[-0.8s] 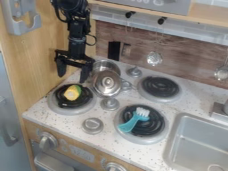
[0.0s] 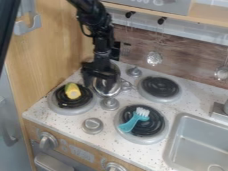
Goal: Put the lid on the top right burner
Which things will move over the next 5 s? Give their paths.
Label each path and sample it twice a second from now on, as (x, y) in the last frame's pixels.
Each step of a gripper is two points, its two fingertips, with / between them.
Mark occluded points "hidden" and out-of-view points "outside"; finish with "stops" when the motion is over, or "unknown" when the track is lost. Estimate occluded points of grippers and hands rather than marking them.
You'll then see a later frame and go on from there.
silver pot lid: (107, 84) (107, 83) (107, 83) (108, 83) (111, 83) (116, 82) (120, 81) (136, 83) (152, 85) (159, 86) (159, 87)
black robot gripper: (87, 86)/(107, 92) (91, 84)/(110, 91) (96, 82)/(113, 89) (100, 80)/(115, 87) (105, 80)/(117, 86) (109, 80)/(119, 85) (114, 81)/(120, 84) (130, 82)/(136, 86) (145, 84)/(151, 87) (152, 85)/(158, 88) (153, 85)/(159, 89)

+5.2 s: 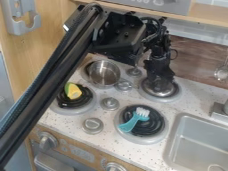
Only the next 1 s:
black robot gripper: (153, 85)/(160, 89) (145, 78)/(160, 87) (130, 73)/(148, 85)

